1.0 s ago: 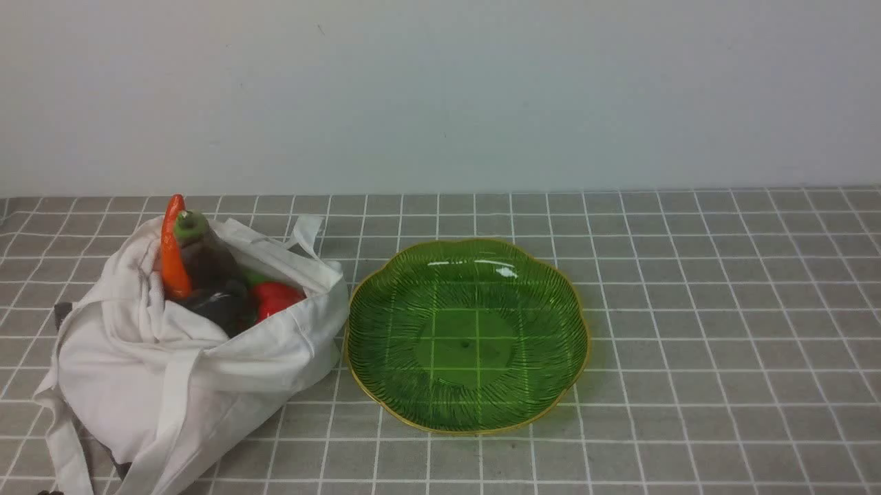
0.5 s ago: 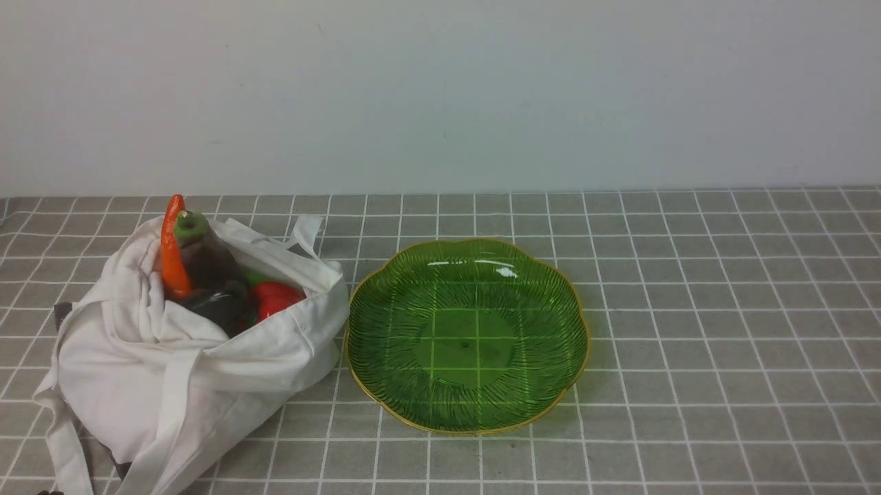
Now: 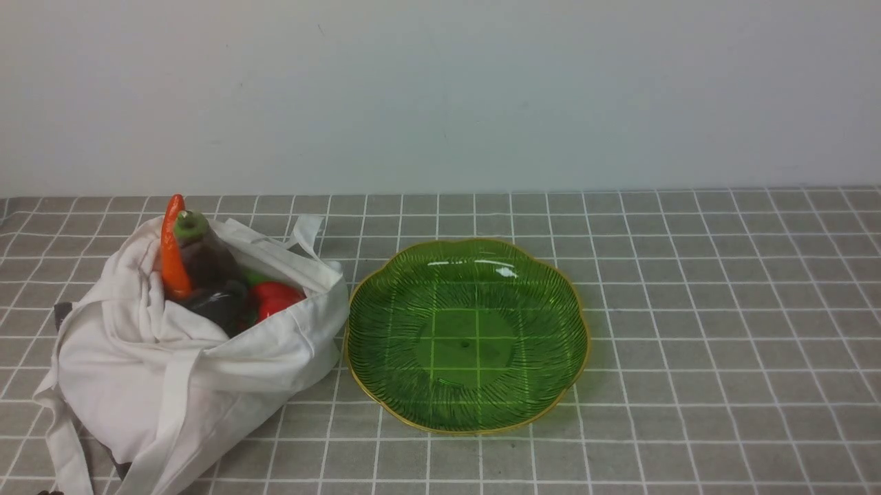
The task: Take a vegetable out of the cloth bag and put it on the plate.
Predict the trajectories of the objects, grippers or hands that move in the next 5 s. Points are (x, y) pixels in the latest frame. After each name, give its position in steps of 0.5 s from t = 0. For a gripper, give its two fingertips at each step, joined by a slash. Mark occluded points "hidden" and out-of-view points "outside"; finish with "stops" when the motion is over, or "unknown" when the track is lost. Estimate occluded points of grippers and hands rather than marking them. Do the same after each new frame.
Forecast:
long purple eggplant with green stem: (209, 258) (209, 258) (209, 258) (209, 258) (209, 258) (209, 258) (195, 175) (392, 153) (476, 322) (436, 337) (447, 325)
robot's left gripper: outside outside outside outside (128, 197)/(131, 198) (172, 209)/(232, 217) (175, 182)/(201, 186) (349, 124)/(375, 125) (451, 286)/(479, 291) (416, 175)/(472, 192) (131, 163)/(131, 163)

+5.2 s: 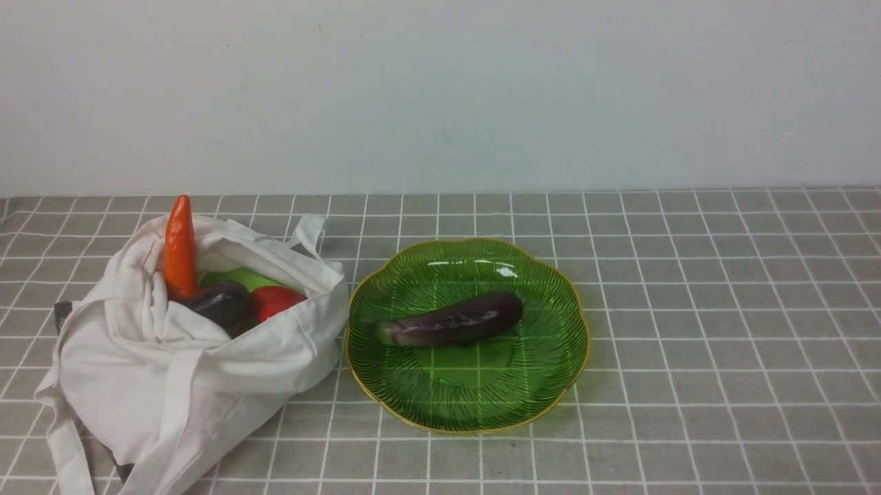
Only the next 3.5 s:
robot's left gripper: outside outside outside (53, 480)/(53, 480) outside stops

